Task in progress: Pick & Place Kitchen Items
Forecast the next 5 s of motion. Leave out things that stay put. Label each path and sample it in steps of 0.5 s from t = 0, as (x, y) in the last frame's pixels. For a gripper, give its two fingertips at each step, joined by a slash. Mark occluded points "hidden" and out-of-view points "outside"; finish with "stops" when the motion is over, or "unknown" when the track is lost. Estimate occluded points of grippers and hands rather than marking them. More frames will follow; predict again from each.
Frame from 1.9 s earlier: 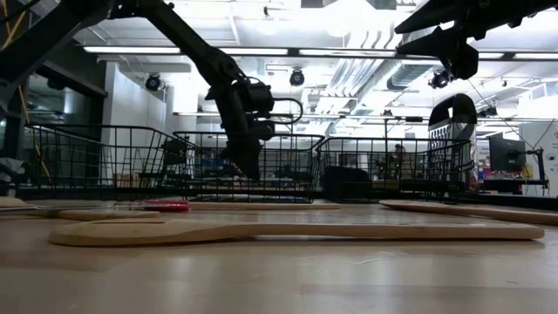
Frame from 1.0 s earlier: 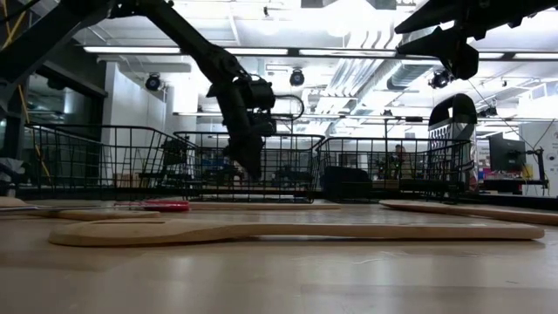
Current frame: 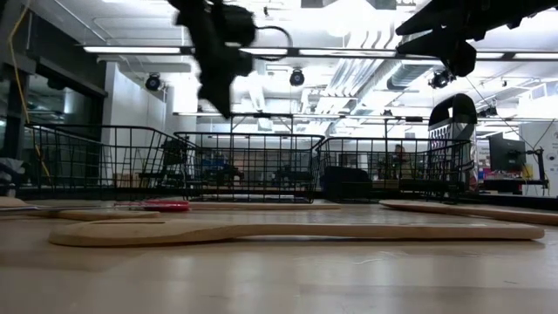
metal knife: (39, 208) (39, 208) (39, 208) (39, 208) (39, 208) (39, 208) (39, 208) (38, 208) (36, 208) (36, 171) (125, 109)
robot's left gripper: (225, 119)/(227, 117) (127, 113)/(128, 109) (72, 140)/(71, 137) (16, 163)/(17, 158) (1, 203)/outside (13, 222)/(1, 226) (13, 223)/(1, 228) (11, 224)/(6, 227) (3, 221)/outside (42, 178)/(39, 177) (125, 110)/(123, 108)
robot's right gripper: (396, 35)/(397, 50) (407, 46)/(405, 61) (415, 35)/(411, 51) (419, 38)/(414, 53) (419, 37)/(414, 53) (418, 37)/(414, 53) (418, 36)/(414, 53) (423, 31)/(418, 50) stops

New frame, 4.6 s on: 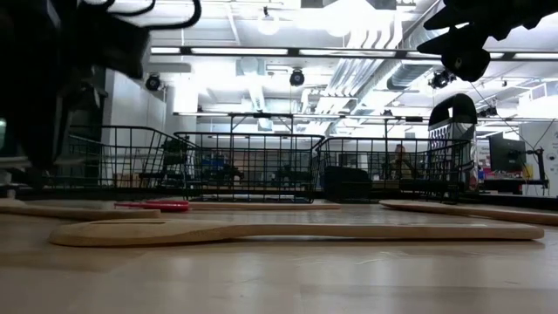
metal knife: (37, 162) (146, 95) (186, 95) (226, 96) (250, 109) (249, 139) (250, 156) (251, 163) (252, 171) (251, 181) (251, 192)
robot's left gripper: (51, 165)/(48, 164) (148, 102)/(147, 101) (231, 84)/(232, 83) (249, 84)/(249, 83) (253, 111)/(253, 111) (249, 144)/(250, 144) (252, 155)/(253, 155) (246, 164)/(248, 164) (249, 172)/(250, 172) (251, 182)/(252, 182) (247, 183)/(250, 183)
robot's right gripper: (425, 29)/(419, 49) (426, 28)/(420, 49) (425, 29)/(419, 49) (423, 31)/(418, 50) (418, 35)/(414, 53) (417, 37)/(413, 54) (417, 37)/(413, 54) (417, 37)/(413, 54) (415, 39)/(412, 55) (414, 45)/(411, 61) (413, 46)/(411, 62)

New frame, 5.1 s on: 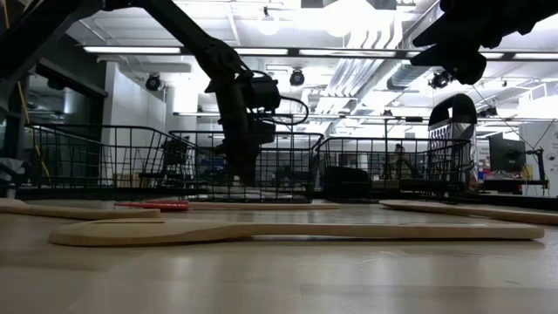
robot's left gripper: (247, 183)/(250, 183) (249, 173)/(253, 173) (256, 140)/(259, 140) (250, 96)/(252, 95) (257, 81)/(259, 80) (213, 143)/(214, 142) (207, 185)/(207, 185) (200, 210)/(202, 213) (195, 218)/(198, 219) (190, 223)/(191, 224) (191, 218)/(191, 218)
robot's right gripper: (414, 46)/(411, 62) (414, 46)/(412, 62) (416, 51)/(415, 67) (421, 59)/(423, 75) (426, 57)/(427, 74) (428, 59)/(428, 76) (429, 61)/(429, 77) (430, 61)/(430, 77) (433, 59)/(433, 76) (436, 57)/(435, 75) (437, 56)/(436, 75)

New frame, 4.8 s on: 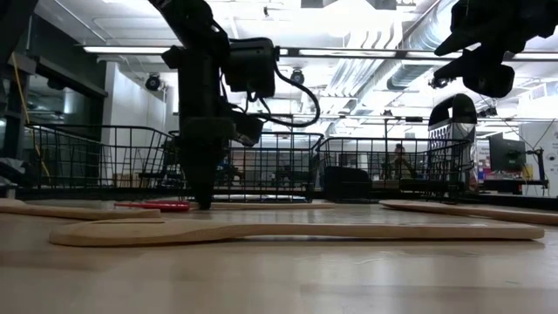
red spatula with wooden handle: (221, 206) (224, 200) (248, 177) (287, 144) (311, 111) (338, 86) (360, 63) (379, 36) (389, 21) (391, 28) (391, 42)
robot's left gripper: (188, 223)/(189, 224) (207, 200)/(207, 200) (229, 178)/(229, 177) (263, 149)/(264, 147) (288, 119)/(289, 115) (314, 97)/(315, 94) (348, 73)/(349, 70) (378, 37)/(379, 32) (389, 18)/(391, 13) (387, 21)/(390, 16) (326, 51)/(337, 43)
robot's right gripper: (436, 56)/(436, 75) (445, 70)/(444, 87) (457, 95)/(455, 109) (467, 102)/(462, 117) (484, 104)/(477, 119) (450, 90)/(443, 100) (421, 20)/(413, 41) outside outside outside outside/(391, 2)

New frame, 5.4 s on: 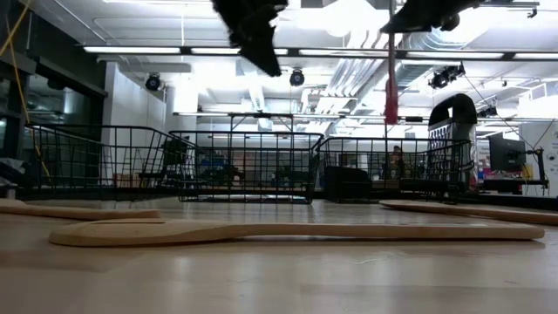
red spatula with wooden handle: (391, 54) (396, 103) (393, 131) (394, 140) (393, 147) (390, 156) (385, 166) stops
robot's left gripper: (273, 75)/(278, 74) (243, 74)/(247, 71) (223, 86)/(227, 82) (221, 88)/(225, 85) (220, 91)/(224, 87) (220, 91)/(224, 87) (217, 93)/(221, 90) (214, 97)/(217, 94) (214, 97)/(217, 94) (214, 96)/(218, 93) (225, 82)/(228, 78)
robot's right gripper: (380, 31)/(382, 32) (376, 86)/(379, 85) (373, 121)/(376, 119) (374, 133)/(376, 131) (374, 145)/(376, 144) (368, 145)/(371, 144) (371, 123)/(375, 123) (394, 87)/(400, 92) (417, 97)/(425, 102) (453, 128)/(463, 131) (473, 170)/(493, 173)

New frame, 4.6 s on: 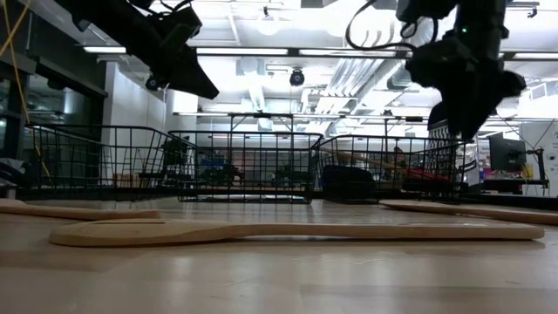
wooden spoon: (478, 212) (478, 212) (478, 212) (478, 212) (473, 202) (464, 185) (438, 154) (359, 81) (319, 37) (305, 11) (288, 7)
robot's left gripper: (215, 96)/(218, 93) (225, 82)/(229, 77) (225, 83)/(228, 78) (222, 89)/(224, 84) (222, 88)/(224, 82) (222, 88)/(224, 82) (224, 85)/(226, 77) (229, 80)/(231, 69) (264, 59)/(265, 40) (284, 43)/(283, 22) (292, 37)/(290, 14)
robot's right gripper: (455, 136)/(467, 140) (475, 174)/(495, 177) (487, 217)/(504, 215) (485, 227)/(502, 223) (492, 230)/(501, 228) (471, 214)/(476, 213) (399, 142)/(403, 146) (337, 68)/(339, 73) (309, 19)/(310, 25) outside outside

